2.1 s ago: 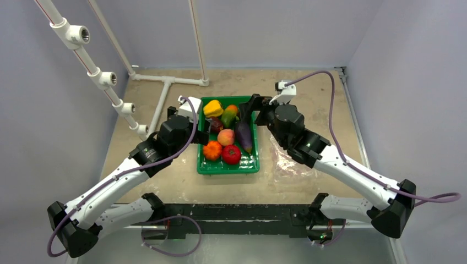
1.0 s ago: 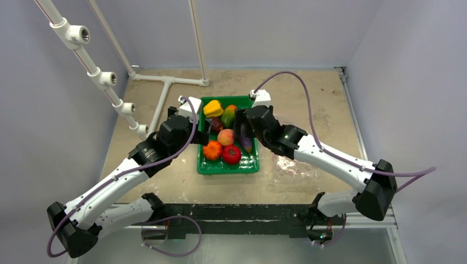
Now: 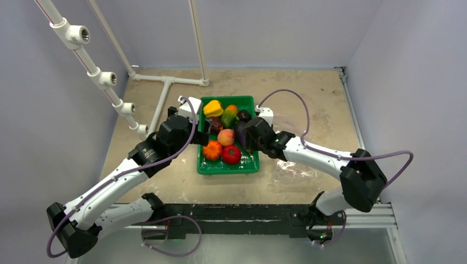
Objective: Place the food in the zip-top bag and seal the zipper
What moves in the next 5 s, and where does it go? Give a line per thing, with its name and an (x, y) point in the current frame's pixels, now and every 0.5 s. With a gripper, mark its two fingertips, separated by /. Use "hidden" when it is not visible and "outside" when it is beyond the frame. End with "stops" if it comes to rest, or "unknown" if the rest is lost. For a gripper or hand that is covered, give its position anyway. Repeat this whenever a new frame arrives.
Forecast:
clear zip-top bag: (294, 148) (294, 148) (295, 149) (296, 150) (296, 150) (296, 150) (296, 150) (292, 149) (287, 146) (281, 138) (270, 129)
peach: (226, 137) (226, 137) (231, 134) (235, 131) stops
small orange pumpkin: (212, 150) (212, 150) (216, 146) (220, 142) stops
yellow bell pepper: (213, 109) (213, 109) (220, 105) (225, 101) stops
green-orange mango: (230, 115) (230, 115) (236, 113) (241, 111) stops
dark red apple: (215, 125) (215, 125) (220, 121) (225, 117) stops
dark round plum: (244, 116) (244, 116) (250, 114) (255, 112) stops
robot's right gripper: (247, 141)/(259, 142) (252, 141)/(260, 141) (259, 140)/(260, 140) (255, 132)/(267, 134) (252, 117)/(271, 120) (276, 110)/(297, 118) (277, 121)/(297, 128) (275, 128)/(287, 131) (279, 128)/(279, 128) (277, 115)/(277, 115) (260, 102)/(260, 102)

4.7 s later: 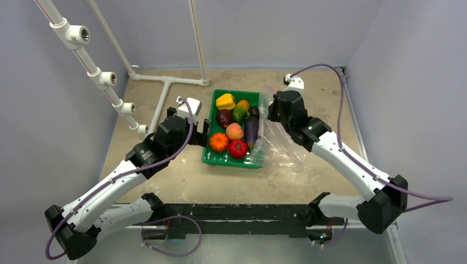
clear zip-top bag: (277, 133) (265, 126) (256, 132) (249, 141) (244, 149) (242, 158) (241, 165) (240, 165) (235, 162) (228, 156) (208, 139)
robot's left gripper: (187, 121)/(209, 129) (181, 120)/(204, 125) (178, 120)/(200, 123) (188, 123)/(207, 128) (183, 115)/(201, 117) (195, 118)/(211, 121) (205, 138)/(215, 141) (210, 152)/(211, 152) (210, 151)/(210, 151) (203, 135)/(203, 135) (190, 118)/(190, 118)
robot's right gripper: (269, 107)/(269, 107) (257, 100)/(257, 100) (251, 113)/(251, 113) (244, 125)/(244, 125) (237, 136)/(237, 136) (231, 149)/(231, 149) (229, 153)/(229, 153) (227, 156)/(227, 156) (229, 155)/(229, 155) (230, 156)/(233, 144) (222, 147)/(231, 128)

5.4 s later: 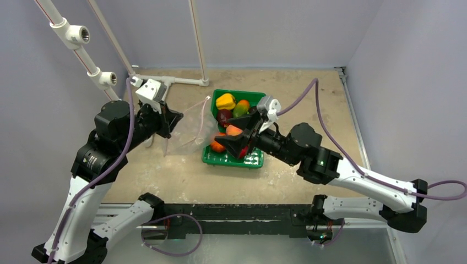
clear zip-top bag: (190, 128) (186, 133) (184, 135) (183, 138) (183, 141) (183, 141) (183, 140) (181, 138) (176, 137) (178, 137) (181, 134)
robot's left gripper: (182, 114)/(182, 114) (177, 120)/(177, 120) (173, 122)/(173, 122) (173, 125)/(173, 125) (174, 129)/(178, 130) (172, 132)/(177, 133) (173, 136)/(173, 136) (160, 129)/(160, 129) (156, 132)/(156, 132) (165, 132)/(165, 132) (172, 127)/(172, 127)
robot's right gripper: (215, 136)/(226, 121) (195, 131)/(207, 123) (186, 130)/(195, 125) (190, 130)/(190, 130) (192, 136)/(192, 136) (196, 134)/(196, 134) (196, 134)/(196, 134) (198, 138)/(198, 138) (199, 129)/(199, 129) (195, 136)/(199, 134) (201, 127)/(214, 122)

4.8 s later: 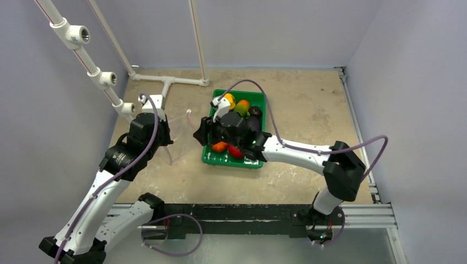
red tomato: (238, 149) (238, 149) (238, 149) (238, 150) (235, 149) (229, 144) (216, 138) (200, 132) (193, 137) (187, 142) (182, 143)
robot's left gripper: (168, 129)/(168, 129) (177, 127)/(177, 127) (180, 129)/(180, 129) stops
robot's right gripper: (194, 133)/(205, 129) (212, 127)/(227, 123) (228, 139)/(245, 138) (229, 146)/(248, 145) (228, 147)/(245, 145) (228, 144)/(245, 142) (210, 131)/(227, 129) (193, 129)/(209, 123) (184, 138)/(199, 131) (183, 141)/(198, 135) (180, 140)/(199, 133)

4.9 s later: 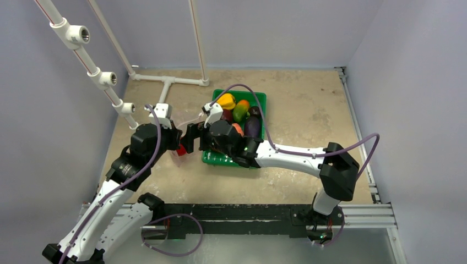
red tomato: (182, 147) (183, 131) (183, 119) stops
peach: (235, 131) hidden hidden (235, 133) (235, 133) (234, 134) (233, 135) (228, 131) (218, 124) (206, 120) (196, 133)
robot's right gripper: (180, 140)/(199, 133) (187, 134)/(207, 128) (213, 126)/(234, 124) (226, 128)/(246, 127) (227, 130)/(247, 127) (225, 131)/(244, 128) (228, 132)/(241, 130) (227, 125)/(239, 123) (211, 123)/(224, 120) (202, 119)/(214, 114) (191, 134)/(202, 128)

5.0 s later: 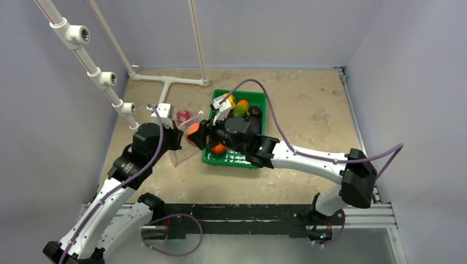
small orange pumpkin: (219, 145) (219, 145) (219, 145) (219, 145) (219, 145) (219, 145) (218, 145) (218, 145) (218, 143) (218, 142) (218, 133)
robot's right gripper: (190, 135)/(201, 129) (185, 143)/(196, 136) (179, 144)/(196, 135) (188, 136)/(206, 128) (206, 135)/(226, 129) (213, 142)/(233, 137) (212, 146)/(231, 141) (209, 142)/(228, 138) (211, 144)/(229, 140) (212, 141)/(228, 137) (211, 130)/(228, 127)

